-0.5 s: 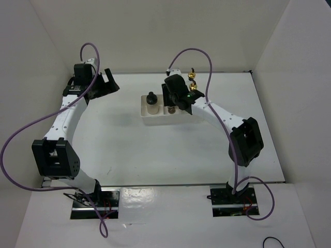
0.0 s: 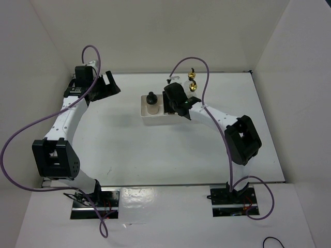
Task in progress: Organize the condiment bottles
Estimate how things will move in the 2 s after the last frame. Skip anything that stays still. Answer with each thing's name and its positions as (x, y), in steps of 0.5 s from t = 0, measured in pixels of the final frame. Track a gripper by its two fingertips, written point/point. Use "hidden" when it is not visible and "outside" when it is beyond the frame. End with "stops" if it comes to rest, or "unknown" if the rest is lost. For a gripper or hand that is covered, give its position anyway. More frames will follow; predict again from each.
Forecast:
robot's left gripper: (104, 95)/(119, 90) (104, 96)/(120, 91) (105, 97)/(120, 92) (106, 97)/(121, 92) (107, 105)/(122, 100)
robot's right gripper: (166, 107)/(174, 106) (166, 109)/(174, 108) (162, 101)/(179, 100) (156, 77)/(174, 75) (187, 53)/(209, 54)

